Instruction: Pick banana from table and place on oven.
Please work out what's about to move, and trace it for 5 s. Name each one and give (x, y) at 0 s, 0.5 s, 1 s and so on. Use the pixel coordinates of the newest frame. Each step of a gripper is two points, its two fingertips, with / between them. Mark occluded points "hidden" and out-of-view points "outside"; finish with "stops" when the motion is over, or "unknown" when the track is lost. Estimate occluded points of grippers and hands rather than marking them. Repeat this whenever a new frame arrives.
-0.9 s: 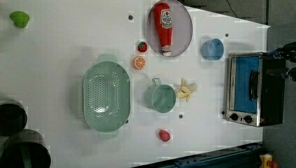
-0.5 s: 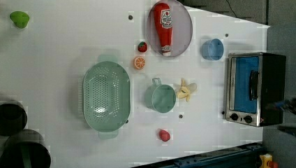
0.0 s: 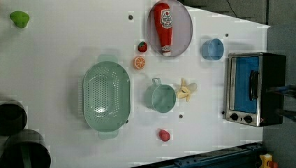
peeled toy banana: (186, 90) (186, 90) (186, 90) (186, 90) (191, 89) (196, 88) (228, 81) (268, 73) hidden hidden (277, 97)
black robot gripper: (265, 90)/(276, 111) (223, 90)/(234, 108) (195, 86)/(206, 101) (181, 85)/(191, 99) (184, 86)/(194, 97) (188, 87)/(197, 95) (218, 82)/(229, 90) (257, 74)/(271, 85) outside outside (276, 82)/(287, 94)

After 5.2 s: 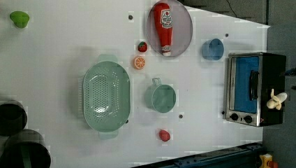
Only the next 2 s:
black robot gripper: (279, 75)/(291, 88) (282, 70)/(293, 90) (277, 75)/(286, 98) (277, 86)/(285, 109) (279, 88)/(287, 111)

